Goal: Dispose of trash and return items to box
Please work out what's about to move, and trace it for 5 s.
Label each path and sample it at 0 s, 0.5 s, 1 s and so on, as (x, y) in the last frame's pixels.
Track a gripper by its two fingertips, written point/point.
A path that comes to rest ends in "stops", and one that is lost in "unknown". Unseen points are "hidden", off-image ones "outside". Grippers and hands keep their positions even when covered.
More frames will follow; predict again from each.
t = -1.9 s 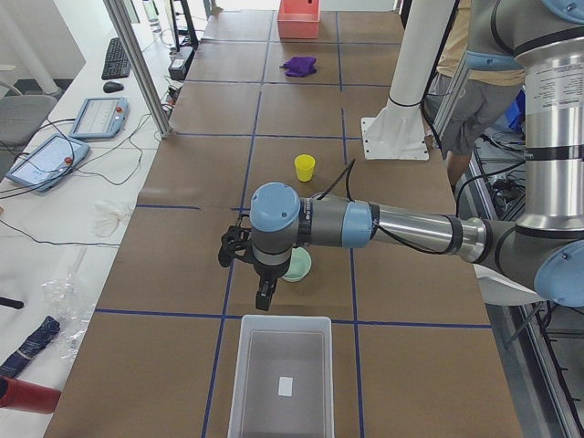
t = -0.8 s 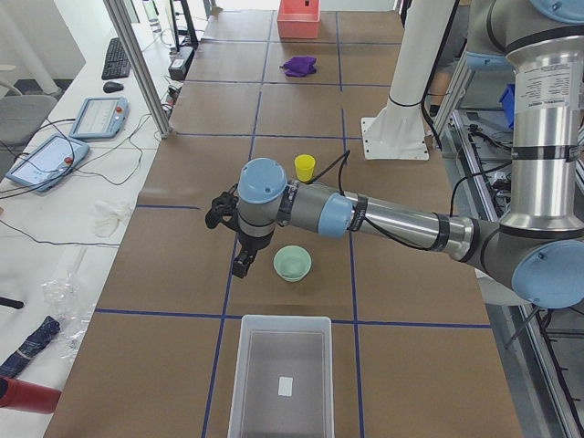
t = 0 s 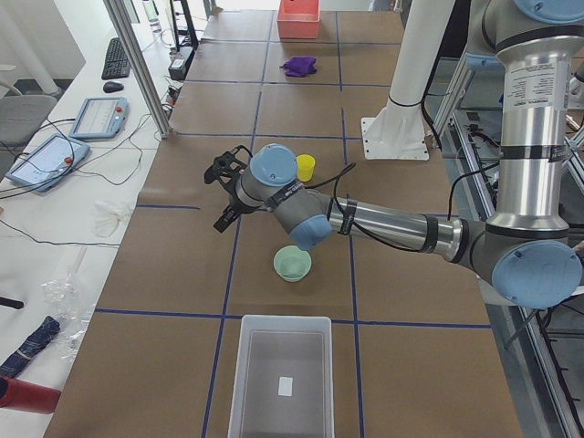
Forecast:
yellow cup: (305, 167) (305, 167) (305, 167) (302, 166) (299, 164) (292, 185) (278, 248) (264, 312) (274, 345) (292, 349) (300, 342)
robot's left gripper: (221, 225)/(242, 202) (250, 190)/(263, 168) (288, 182)/(290, 161) (304, 177)/(302, 161) (308, 177)/(307, 172) (284, 170)/(284, 170) (251, 204)/(251, 204) (237, 304)/(237, 304) (256, 358)/(257, 357) (292, 353)/(292, 352) (302, 342)/(303, 341)
robot's right gripper: (292, 3)/outside (290, 9)/(288, 4) (290, 11)/(287, 6) (290, 11)/(287, 6) (290, 11)/(287, 6) (288, 13)/(284, 8) (288, 20)/(282, 14) stops

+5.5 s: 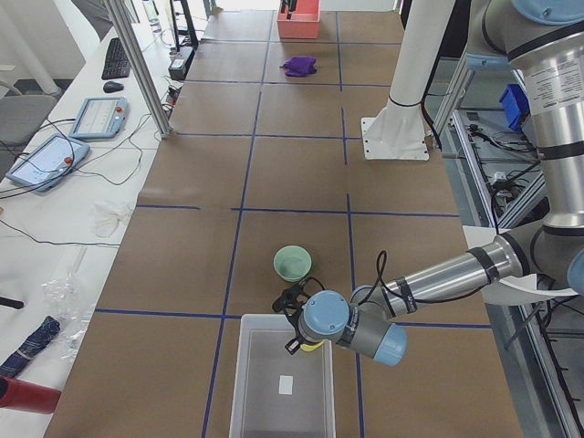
purple cloth: (299, 66) (299, 66) (299, 66) (299, 66) (299, 66) (296, 57) (294, 30) (297, 9) (301, 13) (304, 18) (306, 19)
robot's left gripper: (299, 340)/(306, 334) (280, 329)/(298, 312) (242, 302)/(266, 279) (215, 270)/(241, 247) (209, 263)/(236, 241) (208, 259)/(234, 237) (201, 238)/(224, 215) (201, 219)/(221, 196) (203, 216)/(222, 194) (229, 246)/(245, 222) (260, 273)/(269, 250)
robot's right gripper: (288, 22)/(283, 16) (288, 25)/(283, 19) (295, 51)/(290, 43) (299, 66)/(294, 56) (299, 68)/(297, 64) (296, 58)/(296, 57) (290, 15)/(290, 14) outside outside (292, 21)/(288, 14) (294, 31)/(290, 24)

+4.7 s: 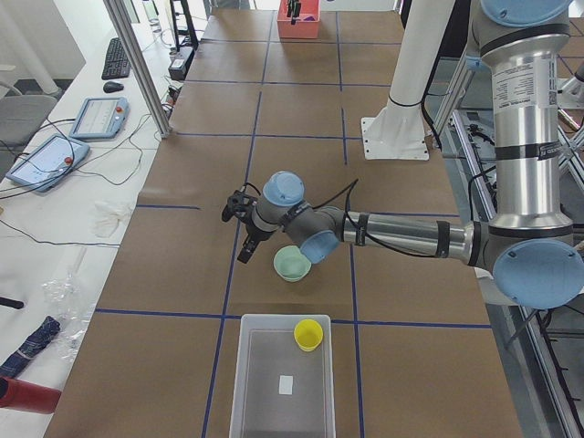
pale green bowl: (292, 263) (292, 263) (293, 260) (293, 256) (283, 255) (263, 267) (249, 306) (255, 332) (262, 358) (267, 378) (267, 378)
robot's left gripper: (241, 258)/(254, 234) (268, 278)/(276, 257) (282, 284)/(285, 274) (285, 275)/(285, 275) (282, 265)/(282, 264) (244, 273)/(244, 272) (233, 319)/(233, 318) (240, 364)/(241, 363) (252, 369)/(252, 368) (255, 372)/(260, 365) (236, 330)/(253, 303)

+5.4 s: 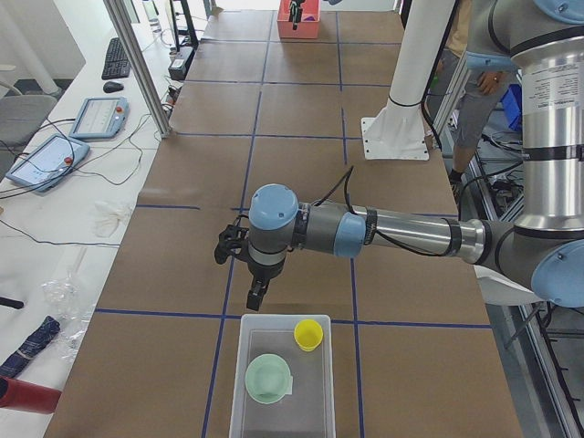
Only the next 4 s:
robot's left gripper: (255, 305)/(267, 274) (281, 302)/(286, 269) (272, 298)/(278, 265) (270, 298)/(277, 265) (268, 297)/(274, 263) (268, 299)/(274, 265) (272, 303)/(277, 268) (276, 306)/(280, 271) (280, 309)/(284, 274)
robot's right gripper: (295, 32)/(291, 25) (295, 31)/(292, 23) (298, 13)/(294, 6) (309, 4)/outside (314, 6)/outside stops

